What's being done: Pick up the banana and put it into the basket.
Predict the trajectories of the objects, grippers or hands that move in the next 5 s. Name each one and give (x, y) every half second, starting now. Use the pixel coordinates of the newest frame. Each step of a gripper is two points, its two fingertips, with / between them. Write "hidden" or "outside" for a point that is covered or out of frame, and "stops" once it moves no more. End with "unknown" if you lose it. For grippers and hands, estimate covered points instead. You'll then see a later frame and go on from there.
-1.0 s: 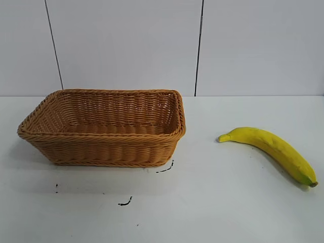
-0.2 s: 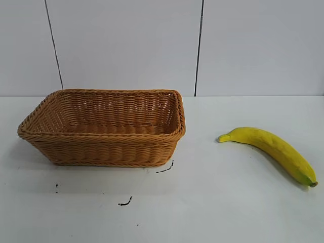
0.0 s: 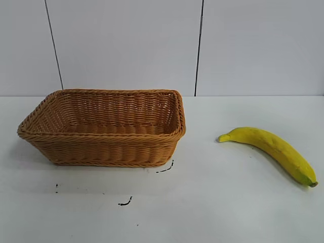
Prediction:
yellow banana: (273, 148) (273, 148) (273, 148) (273, 148) (273, 148) (276, 143) (273, 93) (223, 60) (143, 63) (108, 91) (106, 109)
robot's right gripper: outside outside (298, 103)/(323, 95) (269, 132)/(291, 123) (263, 156)/(285, 149) (271, 152)/(281, 149) (273, 99)/(284, 97) (222, 66)/(232, 63) (130, 69)/(136, 62) (105, 98)/(110, 90) (106, 110)/(112, 102)

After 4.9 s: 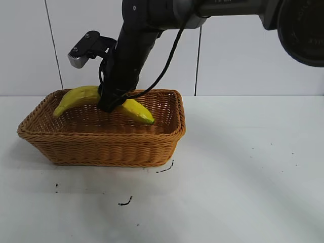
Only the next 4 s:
yellow banana: (103, 101) (112, 126) (114, 126) stops
robot's right gripper: (106, 109)/(112, 101) (101, 111)/(117, 95) (126, 75)/(151, 68) (213, 64)/(236, 61) (258, 67)/(285, 66) (308, 78)/outside outside outside outside

